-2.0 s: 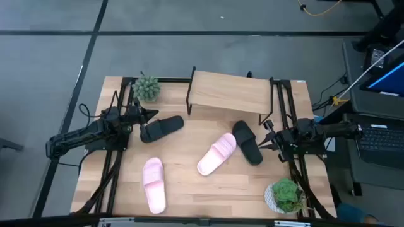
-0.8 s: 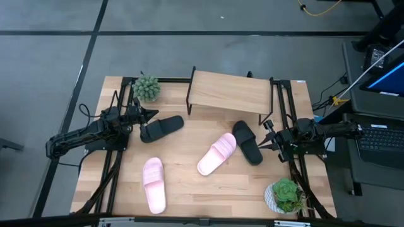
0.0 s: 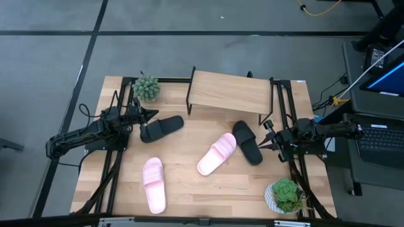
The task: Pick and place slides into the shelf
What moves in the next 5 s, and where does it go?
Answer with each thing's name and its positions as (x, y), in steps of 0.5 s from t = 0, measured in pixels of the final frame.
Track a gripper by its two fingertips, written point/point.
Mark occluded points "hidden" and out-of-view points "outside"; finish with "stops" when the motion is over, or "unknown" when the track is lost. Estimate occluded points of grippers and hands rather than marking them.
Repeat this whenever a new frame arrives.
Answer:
robot's left gripper: (159, 112)/(159, 112) (159, 112)/(159, 112) (159, 112)/(159, 112) (159, 112)/(159, 112) (159, 112)/(159, 112) (159, 112)/(159, 112) (159, 112)/(159, 112) (159, 112)/(159, 112) (159, 112)/(159, 112) (159, 114)/(159, 114) (160, 124)/(160, 124)

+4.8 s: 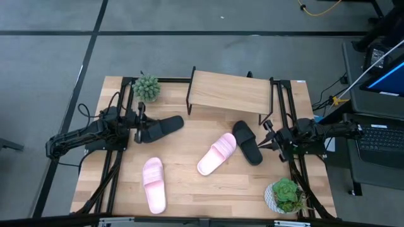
robot's left gripper: (159, 123)/(159, 123) (161, 122)/(161, 122) (165, 121)/(165, 121) (166, 124)/(166, 124) (166, 120)/(166, 120) (166, 120)/(166, 120) (166, 120)/(166, 120) (166, 120)/(166, 120) (165, 127)/(165, 127) (164, 135)/(164, 135) (167, 138)/(167, 138)
robot's right gripper: (258, 147)/(258, 146) (256, 136)/(256, 136) (249, 132)/(249, 132) (245, 141)/(245, 141) (252, 146)/(252, 146) (252, 155)/(252, 155) stops

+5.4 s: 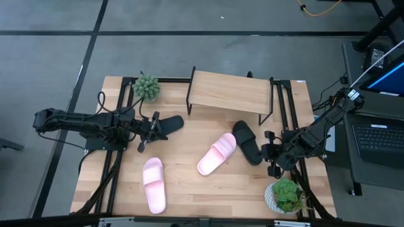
robot's right gripper: (255, 156)/(255, 156) (255, 157)/(255, 156) (254, 155)/(254, 154) (252, 154)/(252, 149) (251, 149)/(251, 142) (249, 149)/(249, 143) (248, 146)/(248, 139) (247, 142)/(247, 136) (247, 139)/(247, 136) stops

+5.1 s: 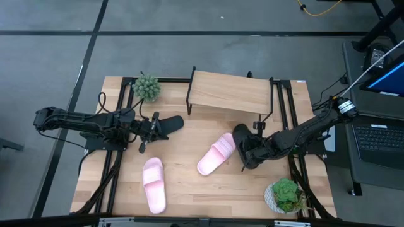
black slide sandal: (246, 146) (237, 145) (228, 125) (218, 103) (209, 89) (205, 85) (204, 84) (204, 84) stops
robot's right gripper: (247, 139)/(247, 139) (241, 137)/(241, 137) (232, 116)/(232, 116) (221, 93)/(221, 93) (211, 80)/(211, 80) (205, 77)/(205, 77) (207, 77)/(207, 77) (206, 76)/(206, 76) (205, 78)/(205, 77) (201, 78)/(202, 77) (199, 79)/(202, 74)

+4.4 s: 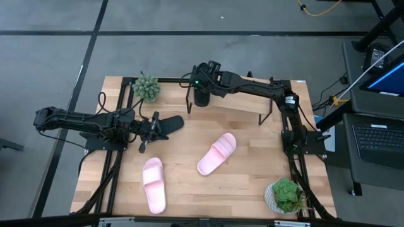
robot's left gripper: (169, 139)/(169, 139) (169, 139)/(169, 139) (169, 139)/(169, 139) (169, 139)/(169, 139) (168, 140)/(168, 140) (168, 143)/(168, 143) (169, 138)/(169, 138) (169, 138)/(169, 138) (167, 146)/(167, 146) (162, 148)/(162, 148) (158, 148)/(158, 148)
robot's right gripper: (202, 78)/(203, 78) (200, 79)/(202, 75) (199, 80)/(200, 75) (199, 82)/(200, 81) (205, 106)/(205, 106) (211, 138)/(211, 137) (222, 157)/(222, 157) (224, 164)/(224, 163) (224, 164)/(224, 164) (224, 163)/(224, 163) (221, 155)/(221, 155)

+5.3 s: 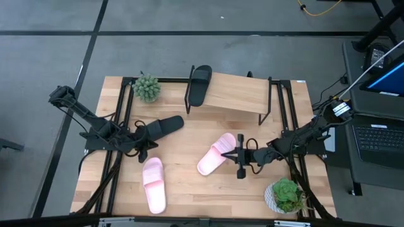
robot's left gripper: (158, 146)/(158, 146) (155, 143)/(156, 146) (151, 136)/(153, 140) (149, 138)/(152, 142) (150, 135)/(152, 139) (154, 135)/(156, 139) stops

